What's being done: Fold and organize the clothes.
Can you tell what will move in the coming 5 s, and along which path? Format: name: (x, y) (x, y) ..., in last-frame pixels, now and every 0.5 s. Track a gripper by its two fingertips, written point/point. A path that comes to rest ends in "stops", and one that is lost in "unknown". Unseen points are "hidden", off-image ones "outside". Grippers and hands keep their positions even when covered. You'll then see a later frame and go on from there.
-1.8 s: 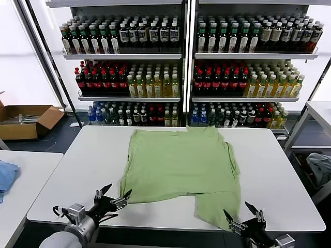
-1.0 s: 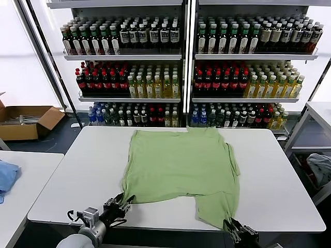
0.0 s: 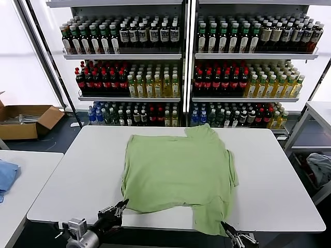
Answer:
green polo shirt: (180, 176) (180, 176) (179, 166) (179, 162) (179, 162) (179, 162) (179, 164) (176, 171) (172, 180) (171, 183) (171, 183)
robot's left gripper: (126, 200)/(127, 200) (124, 192)/(125, 193) (126, 167)/(127, 167) (123, 160)/(127, 160) (116, 169)/(131, 170) (124, 179)/(134, 180) (128, 183)/(129, 183) (116, 200)/(117, 200) (99, 203)/(111, 204) (100, 180)/(118, 183) (111, 160)/(126, 162)
robot's right gripper: (223, 224)/(221, 224) (224, 193)/(223, 193) (224, 159)/(224, 159) (225, 153)/(220, 153) (236, 171)/(221, 174) (229, 182)/(222, 184) (225, 188)/(223, 189) (225, 204)/(221, 205) (235, 192)/(220, 197) (229, 156)/(214, 161) (216, 142)/(202, 146)

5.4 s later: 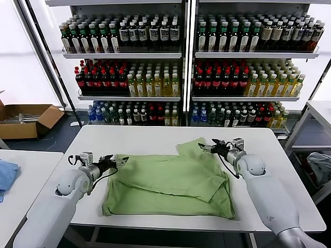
green polo shirt: (171, 183) (171, 183) (171, 183) (171, 183) (171, 182) (170, 192) (171, 196) (172, 197) (171, 198) (166, 198) (149, 197)
robot's left gripper: (114, 157)/(129, 158) (116, 159)/(128, 161) (121, 163)/(125, 164) (122, 158)/(123, 158) (117, 151)/(118, 151) (115, 170)/(116, 170) (106, 187)/(111, 189) (92, 188)/(109, 189) (101, 199)/(120, 197) (114, 203)/(120, 202) (89, 190)/(91, 190)
robot's right gripper: (209, 142)/(196, 145) (203, 147)/(195, 149) (198, 148)/(197, 148) (200, 144)/(199, 144) (209, 147)/(208, 147) (219, 176)/(218, 176) (237, 182)/(229, 183) (260, 178)/(242, 181) (267, 178)/(248, 180) (269, 178)/(250, 180) (264, 176)/(244, 178)

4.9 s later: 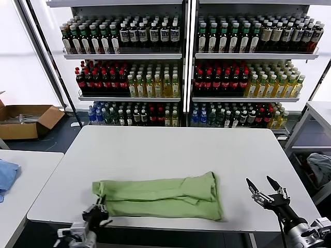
green polo shirt: (161, 198) (99, 191) (108, 191) (120, 195) (124, 197) (124, 198) (125, 198) (127, 198) (124, 195) (112, 188) (99, 181)
robot's left gripper: (101, 195)/(102, 195) (44, 169)/(45, 169) (86, 163)/(88, 163) (131, 182)/(132, 183) (138, 187)/(150, 191) (96, 174)/(116, 177) (90, 187)/(109, 186) (102, 191)/(113, 190) (96, 187)/(98, 186) (32, 169)/(35, 168) (68, 155)/(70, 155)
robot's right gripper: (264, 176)/(245, 178) (263, 176)/(243, 178) (267, 177)/(247, 179) (268, 176)/(248, 178) (266, 174)/(246, 177) (263, 176)/(243, 178) (263, 175)/(243, 178) (262, 172)/(242, 175) (259, 172)/(239, 175) (256, 173)/(237, 176) (252, 175)/(234, 177)

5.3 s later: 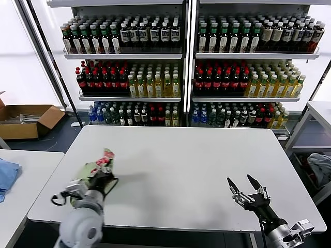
green polo shirt: (92, 177) (139, 182) (154, 184) (154, 184) (156, 185) (173, 185) (192, 184) stops
robot's left gripper: (108, 162)/(110, 161) (161, 173)/(163, 173) (168, 164)/(179, 163) (130, 151)/(149, 149) (104, 149)/(125, 145) (101, 150)/(121, 146) (110, 155)/(130, 152) (109, 160)/(130, 157) (102, 163)/(123, 160) (95, 161)/(117, 158) (97, 158)/(120, 160)
robot's right gripper: (246, 176)/(227, 179) (245, 176)/(226, 179) (235, 175)/(216, 178) (201, 180)/(184, 184) (178, 185)/(169, 189) (201, 185)/(200, 186) (230, 179)/(220, 183) (213, 168)/(195, 174) (197, 176)/(180, 183) (214, 159)/(195, 165) (244, 172)/(223, 178)

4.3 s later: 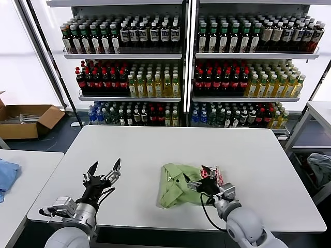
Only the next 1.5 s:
robot's left gripper: (99, 163)/(120, 160) (94, 159)/(116, 159) (99, 157)/(123, 162) (96, 157)/(119, 164)
robot's right gripper: (202, 167)/(184, 174) (236, 165)/(216, 170) (248, 177)/(226, 183) (250, 181)/(228, 188)

